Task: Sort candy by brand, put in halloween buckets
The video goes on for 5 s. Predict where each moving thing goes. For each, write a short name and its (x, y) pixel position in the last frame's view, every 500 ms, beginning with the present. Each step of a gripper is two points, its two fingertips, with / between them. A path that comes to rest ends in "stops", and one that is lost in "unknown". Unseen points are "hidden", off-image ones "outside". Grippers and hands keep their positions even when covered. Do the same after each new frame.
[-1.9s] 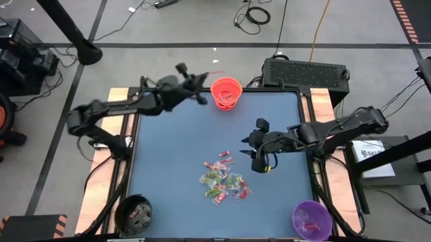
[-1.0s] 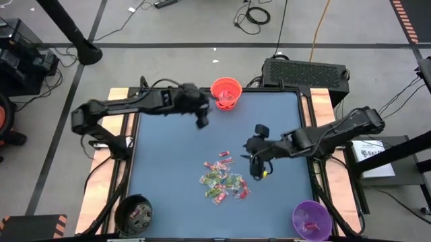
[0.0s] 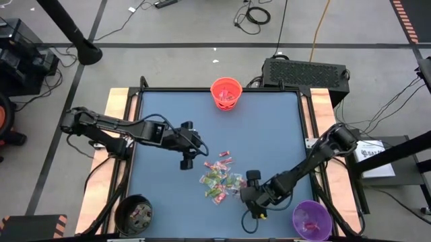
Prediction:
red candy in clear wrapper: (244, 194) (240, 194) (239, 194) (235, 189) (230, 170) (227, 159) (225, 152) (233, 147) (261, 175) (287, 202) (298, 213)
robot's right gripper: (247, 200)/(245, 191) (244, 197)/(243, 190) (243, 194)/(242, 191) (243, 198)/(242, 196) (229, 171)/(229, 168) (227, 160)/(226, 157) (226, 153)/(226, 150) (231, 146)/(231, 144) (267, 179)/(267, 177) (296, 210)/(297, 208) (309, 222)/(312, 216)

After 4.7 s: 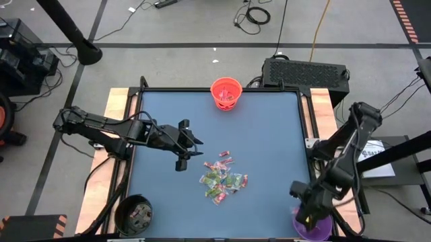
red candy in clear wrapper: (296, 211) (298, 215) (300, 219) stops
green candy in clear wrapper: (207, 181) (207, 181) (207, 181) (207, 181) (207, 181) (207, 180) (204, 169) (196, 146) (198, 151) (207, 152) (214, 156)
robot's left gripper: (203, 144)/(203, 153) (204, 144)/(203, 153) (200, 162)/(198, 171) (205, 176)/(203, 184) (206, 176)/(204, 185) (205, 179)/(205, 181) (207, 173)/(206, 175) (194, 141)/(194, 144) (198, 148)/(198, 151) (209, 150)/(209, 153) (217, 154)/(216, 157)
robot's right gripper: (305, 216)/(306, 214) (307, 226)/(311, 217) (273, 201)/(276, 192) (256, 183)/(259, 174) (249, 179)/(251, 170) (247, 177)/(249, 167) (245, 176)/(247, 167) (242, 168)/(245, 159) (238, 170)/(241, 160) (221, 162)/(224, 152) (211, 162)/(214, 146)

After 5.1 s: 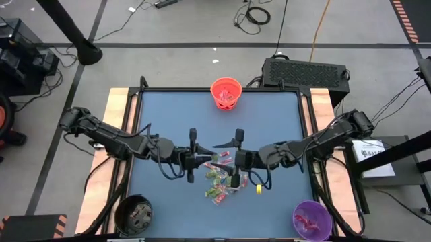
green candy in clear wrapper: (215, 157) (215, 156) (215, 155) (229, 157) (251, 161) hidden hidden (302, 227) stops
robot's left gripper: (217, 154)/(216, 157) (217, 154)/(216, 157) (215, 151)/(215, 157) (202, 146)/(201, 161) (199, 145)/(198, 161) (200, 145)/(199, 161) (206, 155)/(205, 169) (206, 171)/(204, 185) (209, 173)/(207, 187) stops
robot's right gripper: (211, 162)/(213, 147) (212, 159)/(213, 152) (213, 156)/(213, 154) (221, 159)/(221, 156) (269, 174)/(269, 172) (292, 215)/(292, 213) (299, 228)/(301, 222) (287, 204)/(290, 197) (247, 186)/(245, 180) (248, 186)/(245, 181) (245, 180)/(243, 177)

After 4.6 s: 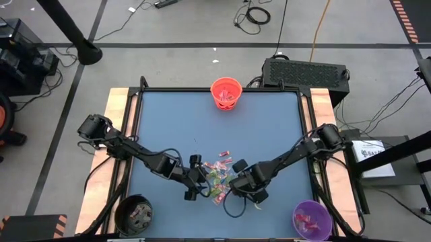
small red and white candy roll: hidden hidden hidden (230, 169) (232, 167) (237, 171) (249, 195) (249, 195) hidden hidden hidden
robot's left gripper: (208, 174)/(206, 188) (208, 174)/(206, 188) (208, 174)/(206, 187) (208, 173)/(207, 186) (211, 167)/(210, 181) (216, 159)/(217, 174) (208, 154)/(210, 168) stops
robot's right gripper: (247, 186)/(244, 181) (245, 180)/(244, 178) (248, 185)/(247, 183) (229, 170)/(228, 167) (235, 165)/(234, 163) (237, 163)/(236, 161) (238, 171)/(238, 169) (248, 195)/(250, 188) (246, 197)/(250, 191) stops

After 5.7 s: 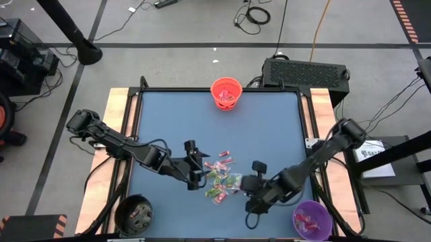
small red and white candy roll: hidden (228, 154) (221, 154) (212, 155) stops
robot's left gripper: (210, 157)/(211, 171) (205, 141)/(207, 158) (203, 147)/(203, 164) (212, 149)/(212, 167) (213, 150)/(213, 163) (213, 153)/(212, 161) stops
robot's right gripper: (242, 187)/(242, 184) (232, 153)/(233, 150) (220, 161)/(220, 158) (211, 157)/(211, 154) stops

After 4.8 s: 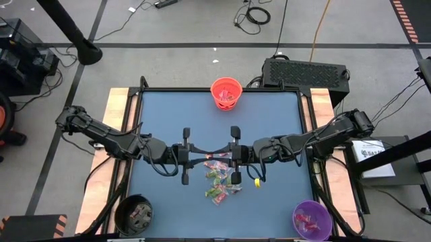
small red and white candy roll: (209, 156) (209, 157) (209, 156) (191, 164) (168, 175) hidden hidden hidden (140, 215) stops
robot's left gripper: (213, 154)/(213, 157) (213, 154)/(212, 158) (213, 154)/(212, 157) (198, 157)/(198, 160) (158, 184)/(158, 187) (139, 210)/(139, 213) (138, 212)/(137, 221) (160, 197)/(156, 206) (202, 154)/(203, 162) (208, 166)/(208, 174) (205, 171)/(204, 179)
robot's right gripper: (211, 157)/(211, 154) (210, 160)/(211, 151) (212, 165)/(213, 149) (224, 165)/(224, 148) (228, 166)/(229, 149) (228, 166)/(229, 149) (228, 164)/(228, 147) (226, 166)/(225, 150) (233, 165)/(233, 150) stops

